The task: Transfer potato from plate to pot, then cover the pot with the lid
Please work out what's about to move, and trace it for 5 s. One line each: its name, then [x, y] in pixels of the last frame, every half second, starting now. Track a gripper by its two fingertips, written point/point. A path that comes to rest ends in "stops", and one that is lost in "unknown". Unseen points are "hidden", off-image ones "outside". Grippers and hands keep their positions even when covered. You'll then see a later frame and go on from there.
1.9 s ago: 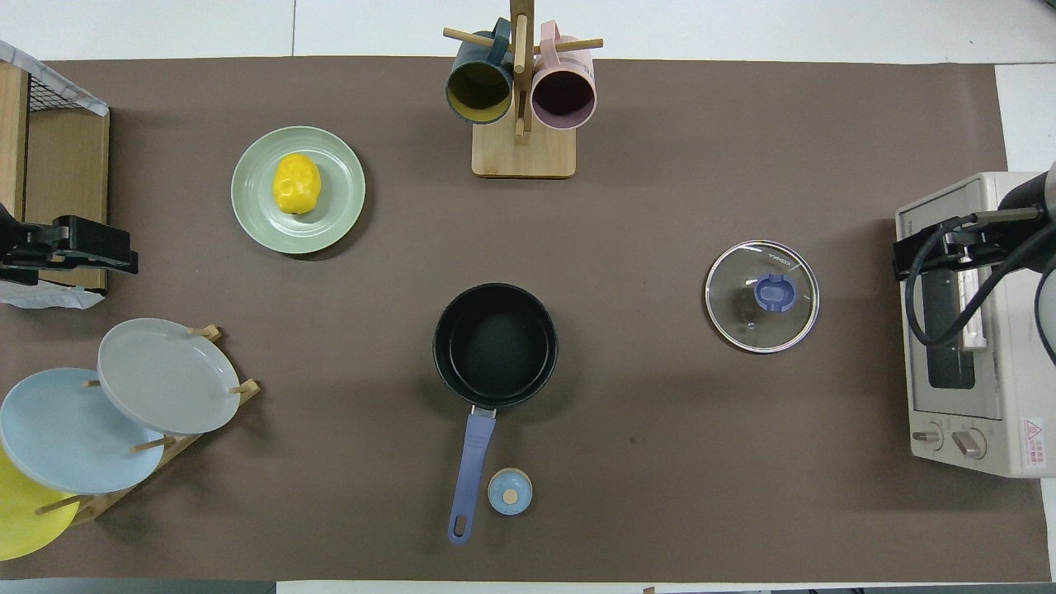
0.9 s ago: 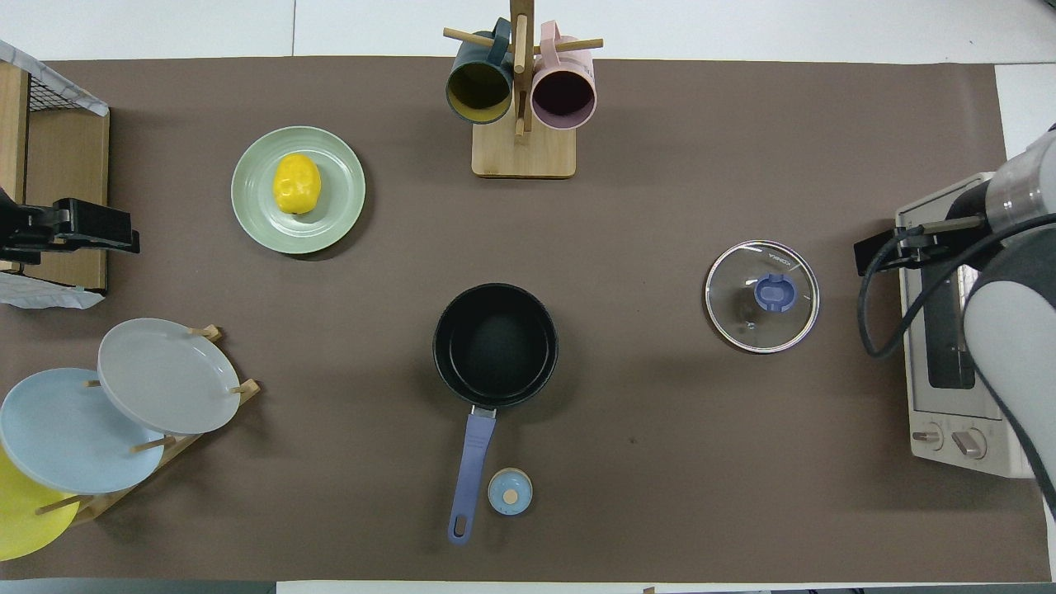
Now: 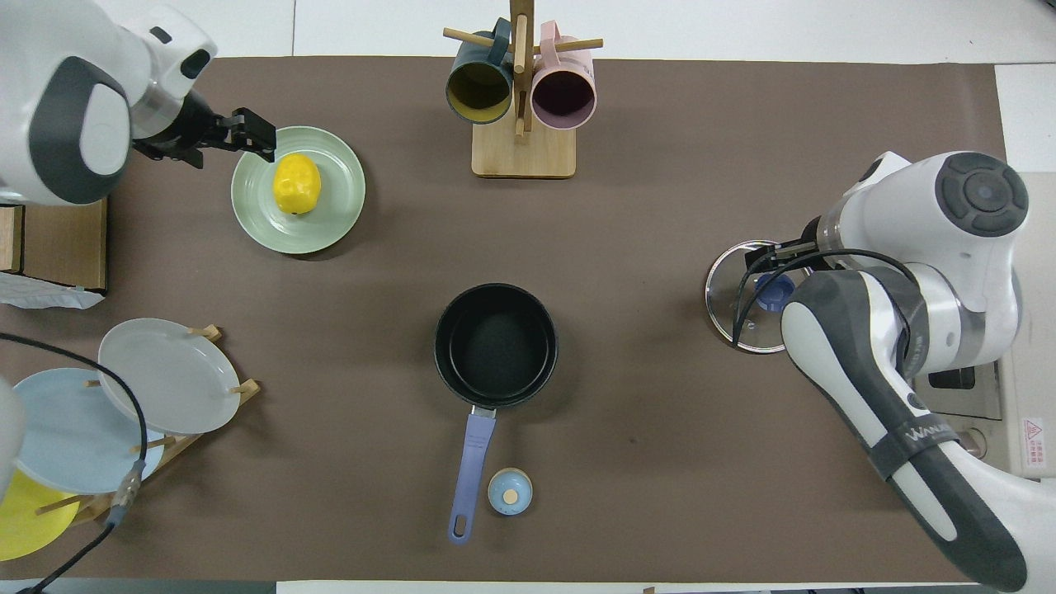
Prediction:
yellow potato: [297, 183] [297, 183] [297, 183] [305, 173] [451, 294] [498, 344] [500, 363] stops
glass lid with blue knob: [761, 297] [761, 297] [761, 297] [762, 294] [811, 272] [847, 267] [851, 276] [850, 279] [844, 280] [808, 279] [607, 307]
robot's left gripper: [298, 150]/[240, 155] [315, 158]/[258, 160] [322, 174]/[278, 172] [321, 148]/[277, 152] [486, 265]/[439, 275] [519, 331]/[477, 339] [525, 350]/[485, 357] [525, 351]/[485, 357] [520, 332]/[459, 343] [336, 209]/[258, 226] [162, 209]/[78, 218]
robot's right gripper: [801, 268]/[741, 278] [799, 273]/[741, 286] [797, 281]/[744, 295] [787, 283]/[748, 294] [831, 252]/[785, 265] [898, 253]/[841, 271] [893, 254]/[837, 272] [893, 254]/[837, 272] [882, 256]/[827, 274] [853, 258]/[798, 272] [626, 294]/[573, 306]

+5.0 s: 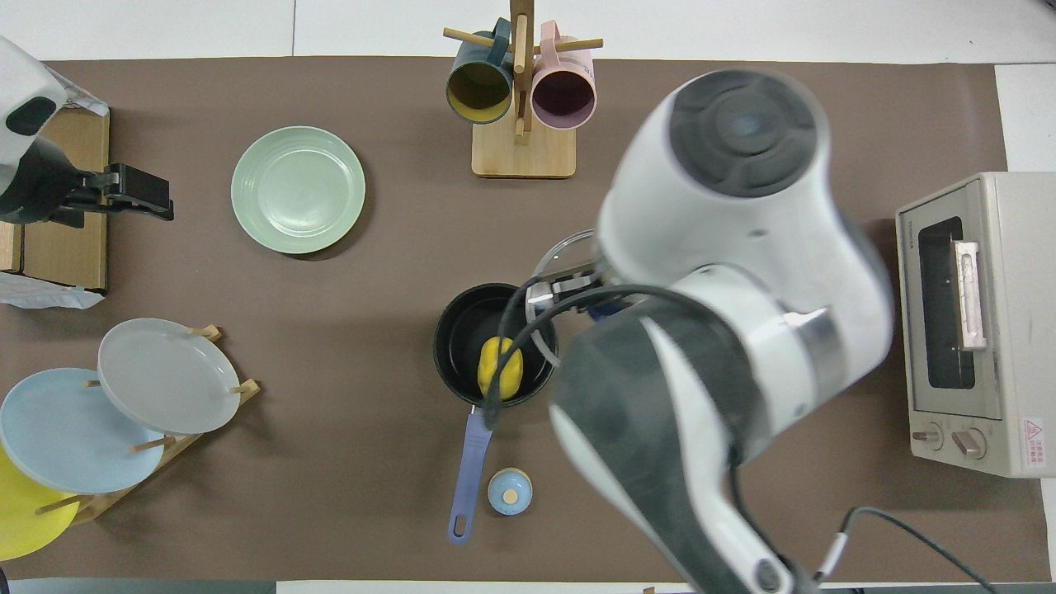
glass lid with blue knob: [607, 307] [507, 346] [494, 342] stops
robot's left gripper: [162, 209]/[78, 218] [132, 253]/[40, 261] [137, 273]/[45, 280] [129, 269]/[35, 277] stops
robot's right gripper: [626, 294]/[573, 306] [524, 340]/[477, 349] [512, 329]/[468, 336] [508, 326]/[464, 332] [513, 330]/[469, 336] [516, 335]/[472, 340] [517, 337]/[473, 340] [518, 337]/[474, 340] [519, 337]/[475, 340] [519, 337]/[475, 340] [519, 346]/[482, 349]

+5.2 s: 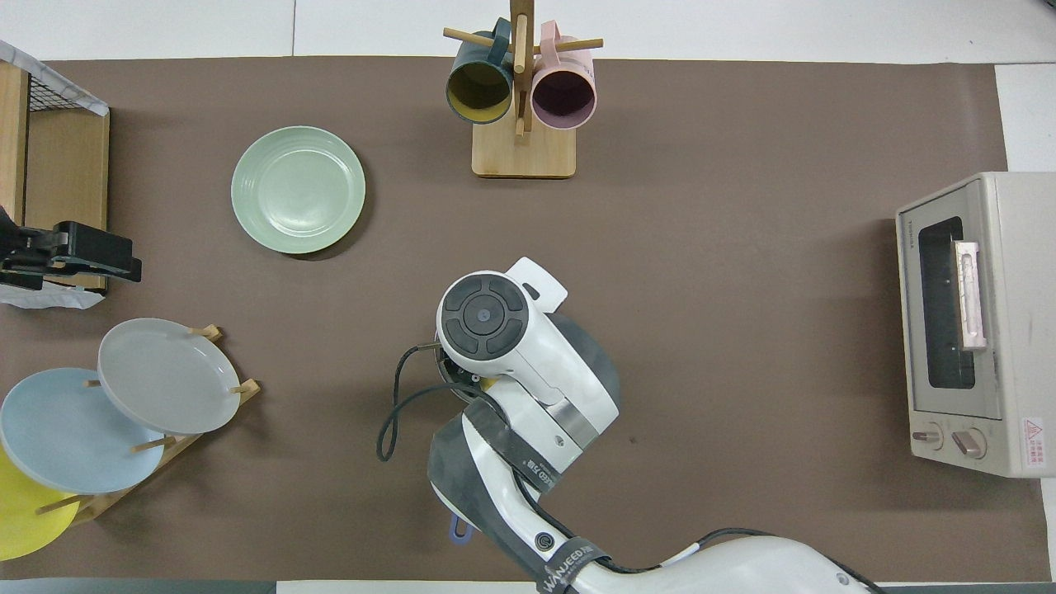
robot's left gripper: [129, 268]/[37, 277] [129, 268]/[37, 277] [129, 268]/[37, 277] [128, 268]/[36, 277] [128, 268]/[35, 277] [110, 270]/[14, 281] [124, 280]/[30, 291] stops
robot's right gripper: [518, 345]/[484, 349] [518, 344]/[483, 348] [536, 332]/[473, 338] [577, 300]/[503, 303] [772, 279]/[680, 287] [929, 261]/[830, 273] [963, 257]/[864, 265] [996, 266]/[897, 268] [984, 270]/[887, 272] [986, 276]/[888, 278] [974, 284]/[878, 285]

